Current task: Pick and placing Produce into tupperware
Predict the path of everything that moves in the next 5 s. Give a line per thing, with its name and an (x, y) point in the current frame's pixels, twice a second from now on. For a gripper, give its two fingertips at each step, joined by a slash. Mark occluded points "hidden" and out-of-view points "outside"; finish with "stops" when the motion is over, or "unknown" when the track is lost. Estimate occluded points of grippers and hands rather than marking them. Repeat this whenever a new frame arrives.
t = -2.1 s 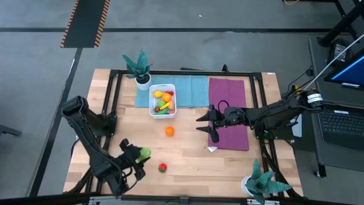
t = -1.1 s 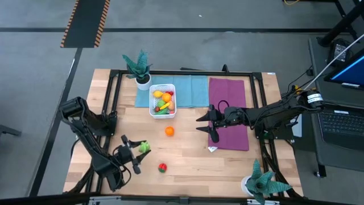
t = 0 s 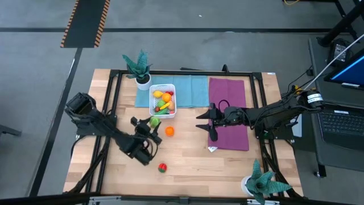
light green toy lettuce: (154, 122) (161, 115) (168, 109) (178, 103) (177, 91) (164, 88) (157, 87) (157, 89) (157, 91) (158, 93) (159, 95)
robot's left gripper: (154, 117)/(161, 122) (155, 108)/(162, 113) (166, 105)/(171, 111) (179, 98)/(183, 105) (181, 84)/(185, 90) (168, 79)/(173, 84) (157, 85)/(161, 91) (159, 92)/(163, 98) (156, 90)/(159, 96) (159, 90)/(162, 96) (160, 92)/(163, 99)

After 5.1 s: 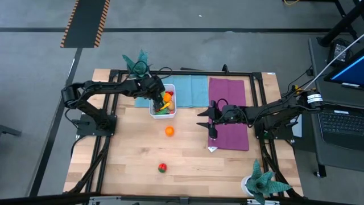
robot's left gripper: (160, 92)/(163, 99) (160, 92)/(163, 99) (162, 89)/(165, 98) (161, 97)/(163, 107) (155, 119)/(155, 131) (146, 137)/(148, 148) (145, 157)/(150, 168) (152, 166)/(160, 175) (159, 165)/(169, 172) stops
robot's right gripper: (197, 123)/(197, 116) (197, 123)/(197, 116) (197, 123)/(197, 116) (197, 124)/(197, 116) (197, 124)/(197, 116) (197, 124)/(198, 116) (197, 125)/(198, 117) (198, 131)/(198, 123) (199, 135)/(199, 127) stops

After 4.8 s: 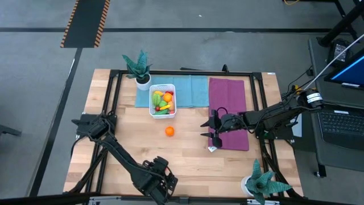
red toy strawberry: hidden hidden hidden hidden hidden hidden (157, 165) (156, 162) (158, 154) (159, 141) (160, 123)
robot's left gripper: (161, 167)/(172, 173) (161, 165)/(171, 171) (159, 165)/(169, 170) (159, 164)/(169, 169) (159, 164)/(168, 168) (158, 165)/(163, 169) (156, 158)/(161, 163) (158, 156)/(162, 163) (159, 150)/(163, 156) (165, 134)/(170, 139) (161, 109)/(167, 112)

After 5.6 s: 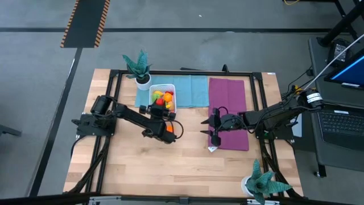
red toy strawberry: (160, 102) hidden hidden hidden hidden hidden hidden hidden hidden (165, 112) (165, 112)
robot's left gripper: (158, 99)/(164, 100) (158, 97)/(164, 99) (161, 93)/(166, 97) (161, 93)/(166, 97) (161, 101)/(165, 104) (161, 104)/(166, 108) (162, 104)/(167, 108) (161, 103)/(168, 111) (162, 112)/(169, 122) (158, 135)/(164, 145) (158, 132)/(164, 141)

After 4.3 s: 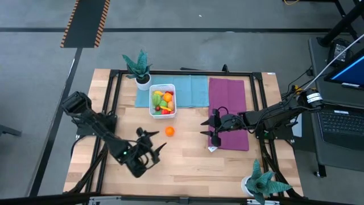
toy orange: (169, 131) (169, 131) (169, 131) (169, 131) (169, 131) (169, 131) (169, 131) (169, 131) (167, 129) (165, 125) (162, 121)
robot's left gripper: (160, 131)/(167, 142) (157, 132)/(163, 142) (160, 132)/(166, 140) (161, 132)/(168, 140) (163, 129)/(170, 136) (169, 126)/(176, 133) (171, 125)/(177, 132) (171, 126)/(176, 132) (173, 127)/(178, 134) (171, 129)/(174, 137) (164, 117)/(170, 124)

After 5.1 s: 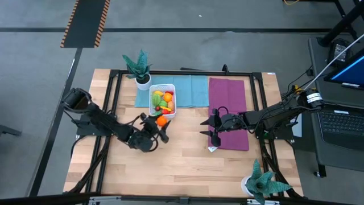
toy orange: (162, 121) (168, 105) (166, 99) (164, 96) (163, 94) (164, 93) hidden hidden (162, 91) stops
robot's left gripper: (164, 114)/(170, 120) (169, 100)/(175, 105) (167, 93)/(172, 98) (162, 95)/(167, 101) (162, 91)/(166, 97) (163, 91)/(168, 97) (163, 90)/(168, 96) (161, 87)/(167, 94) (167, 99)/(172, 107) (157, 114)/(159, 125) (145, 111)/(145, 122)

